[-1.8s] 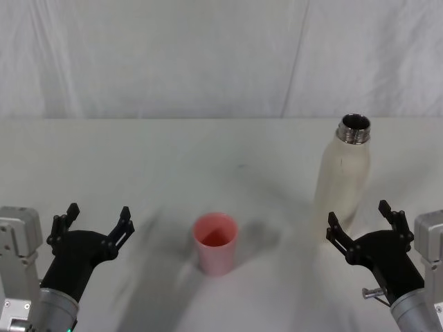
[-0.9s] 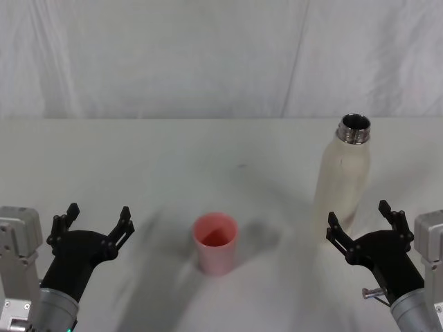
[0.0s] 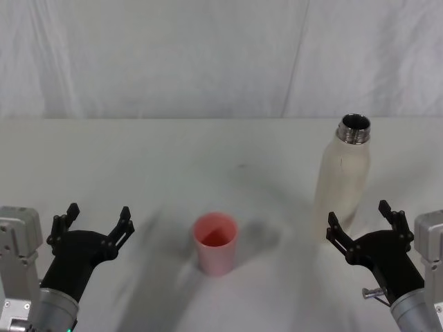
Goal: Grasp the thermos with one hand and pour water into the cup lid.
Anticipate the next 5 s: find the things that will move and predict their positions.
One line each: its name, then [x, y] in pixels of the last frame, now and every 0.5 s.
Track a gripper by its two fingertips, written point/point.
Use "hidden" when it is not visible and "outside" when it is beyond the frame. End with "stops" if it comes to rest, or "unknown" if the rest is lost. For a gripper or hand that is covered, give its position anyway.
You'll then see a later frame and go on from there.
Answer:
robot's right gripper: [332, 211]/[379, 202] [332, 211]/[379, 202] [332, 211]/[379, 202] [332, 211]/[379, 202] [332, 211]/[379, 202] [330, 210]/[377, 199] [331, 203]/[376, 193] [328, 200]/[371, 189] [326, 195]/[368, 184] [323, 193]/[365, 182] [319, 189]/[359, 179]

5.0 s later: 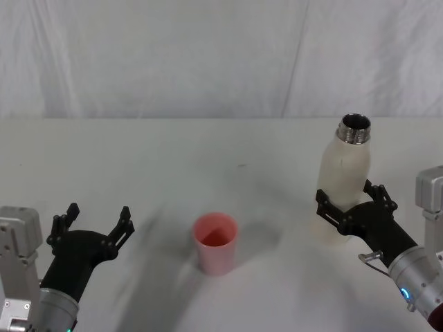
cream thermos bottle: [343, 181] [341, 181] [341, 181] [342, 181] [342, 180] [342, 180] [343, 176] [354, 160] [350, 153] [322, 168] [292, 187]
robot's right gripper: [319, 189]/[359, 179] [314, 187]/[354, 176] [313, 185]/[352, 175] [313, 184]/[352, 174] [314, 184]/[352, 174] [314, 184]/[352, 174] [315, 180]/[353, 169] [325, 166]/[365, 150] [327, 163]/[368, 137] [297, 183]/[332, 148] [280, 202]/[307, 163]

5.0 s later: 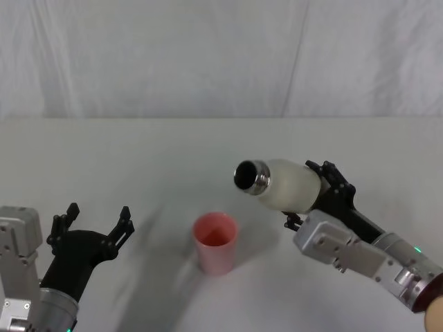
cream thermos bottle: [292, 187] [291, 197] [296, 187] [294, 184] [293, 181] [289, 182] [286, 184] [286, 184] stops
robot's right gripper: [280, 202]/[307, 163] [279, 209]/[298, 169] [284, 199]/[301, 161] [285, 192]/[298, 153] [284, 191]/[296, 153] [281, 193]/[291, 155] [276, 195]/[285, 158] [280, 193]/[288, 156] stops

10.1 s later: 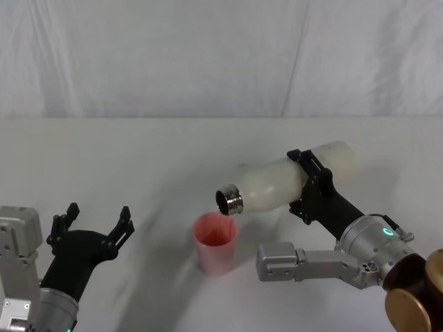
cream thermos bottle: [289, 178] [290, 179] [289, 180] [290, 182] [305, 176] [323, 168] [341, 159] [355, 161] [362, 160] [358, 157] [350, 154]
robot's right gripper: [282, 189]/[290, 152] [283, 189]/[290, 152] [283, 190]/[290, 153] [282, 194]/[292, 156] [283, 187]/[306, 149] [292, 174]/[328, 143] [314, 166]/[353, 146] [329, 167]/[369, 154] [334, 164]/[374, 155] [332, 159]/[371, 151] [322, 156]/[361, 147]

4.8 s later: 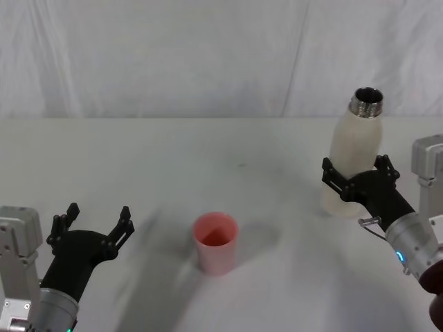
cream thermos bottle: [352, 155] [345, 153] [340, 153] [338, 154] [337, 156] [338, 157] stops
robot's right gripper: [325, 157]/[364, 148] [318, 155]/[356, 146] [314, 156]/[351, 147] [312, 158]/[350, 149] [312, 160]/[349, 151] [312, 161]/[349, 152] [311, 161]/[350, 151] [311, 160]/[350, 150] [312, 156]/[352, 145] [317, 154]/[357, 144] [318, 160]/[358, 149]

